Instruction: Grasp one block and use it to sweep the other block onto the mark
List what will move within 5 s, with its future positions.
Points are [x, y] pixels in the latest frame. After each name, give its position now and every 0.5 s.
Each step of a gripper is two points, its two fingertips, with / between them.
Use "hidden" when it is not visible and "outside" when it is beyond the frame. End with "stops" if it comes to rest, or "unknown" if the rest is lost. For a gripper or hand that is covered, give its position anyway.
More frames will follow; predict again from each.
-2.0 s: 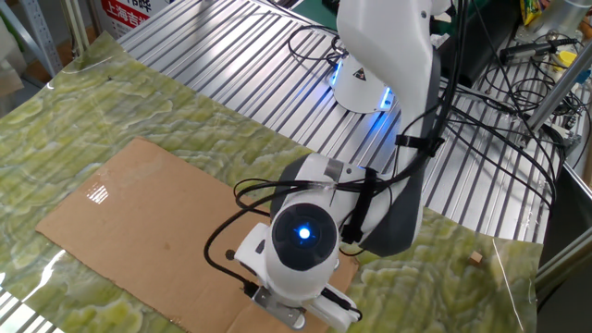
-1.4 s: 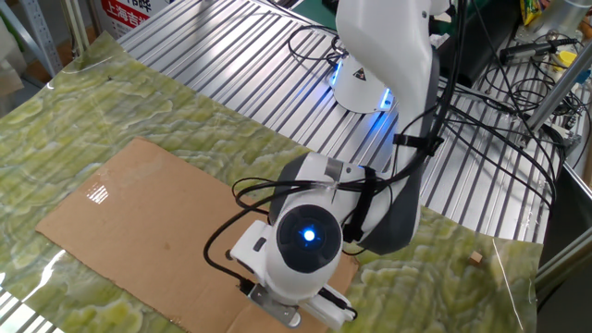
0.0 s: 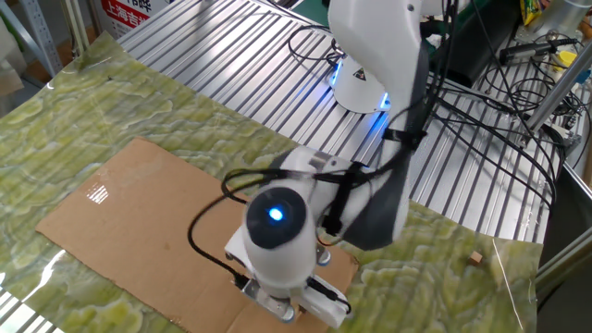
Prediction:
large wooden block: [288, 306] [279, 302] [272, 300] hidden hidden hidden [261, 306] hidden hidden hidden [264, 303]
gripper: [281, 292]/[302, 306] [272, 290]/[292, 303] [256, 282]/[277, 295] [249, 279]/[270, 292] [254, 282]/[274, 295] [256, 287]/[274, 304] [247, 287]/[264, 305] [236, 283]/[252, 302] [236, 284]/[253, 301] [258, 289]/[274, 308] [258, 287]/[277, 304]

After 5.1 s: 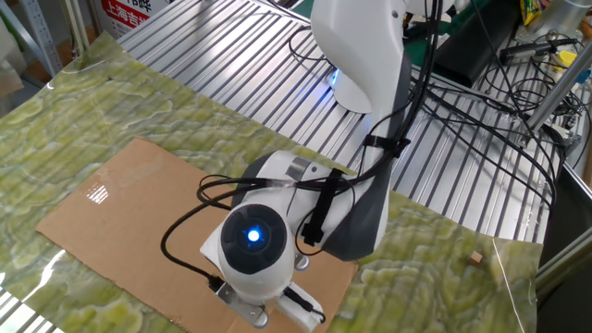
large wooden block: [264, 303] hidden hidden hidden hidden hidden [266, 318] [249, 311] [248, 303] [245, 295] [245, 290]
gripper: [257, 286]/[276, 301] [246, 279]/[266, 293] [239, 276]/[259, 289] [251, 285]/[272, 300] [273, 302]/[293, 318] [263, 301]/[283, 316] [262, 301]/[281, 318] [245, 292]/[261, 310] [243, 286]/[261, 303] [243, 278]/[262, 293] [235, 270]/[254, 285]

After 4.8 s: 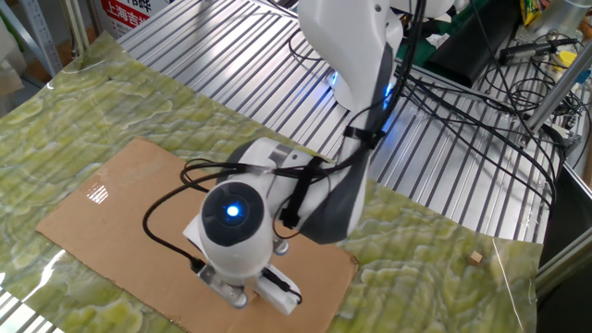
large wooden block: [242, 290] [249, 290] [253, 290] hidden hidden hidden hidden hidden hidden [215, 290] [216, 288]
gripper: [238, 273]/[256, 287] [240, 273]/[259, 288] [251, 277]/[270, 290] [237, 266]/[257, 279] [234, 265]/[254, 278] [233, 265]/[253, 279] [225, 274]/[243, 291] [214, 279]/[233, 295] [200, 273]/[221, 285] [201, 274]/[222, 286] [207, 274]/[228, 285]

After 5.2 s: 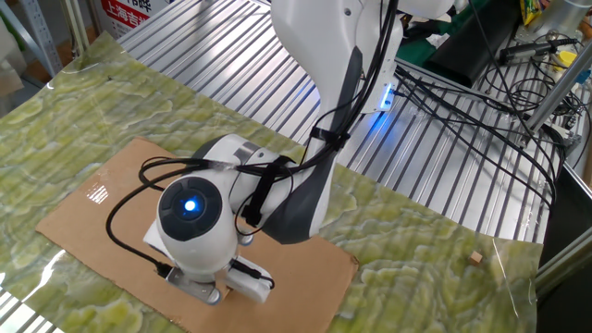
large wooden block: [217, 288] [219, 286] [220, 284] [220, 282] hidden hidden hidden hidden [246, 281] [242, 279] [240, 278]
gripper: [209, 272]/[230, 283] [210, 271]/[231, 282] [212, 269]/[233, 279] [211, 268]/[233, 278] [211, 267]/[233, 278] [211, 266]/[233, 276] [213, 272]/[234, 283] [215, 283]/[236, 296] [237, 265]/[257, 278] stops

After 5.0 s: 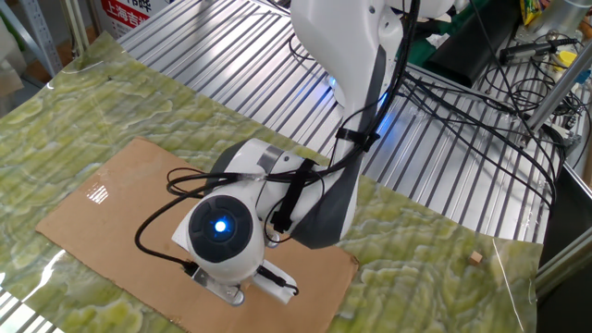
large wooden block: [240, 278] [241, 282] [248, 289] [255, 297] [257, 308] [254, 311] stops
gripper: [233, 263]/[253, 276] [230, 263]/[249, 276] [248, 271]/[267, 285] [248, 277]/[267, 290] [251, 289]/[271, 302] [250, 296]/[271, 311] [250, 297]/[270, 312] [250, 297]/[270, 312] [240, 290]/[279, 317] [239, 279]/[279, 307] [235, 262]/[277, 288]

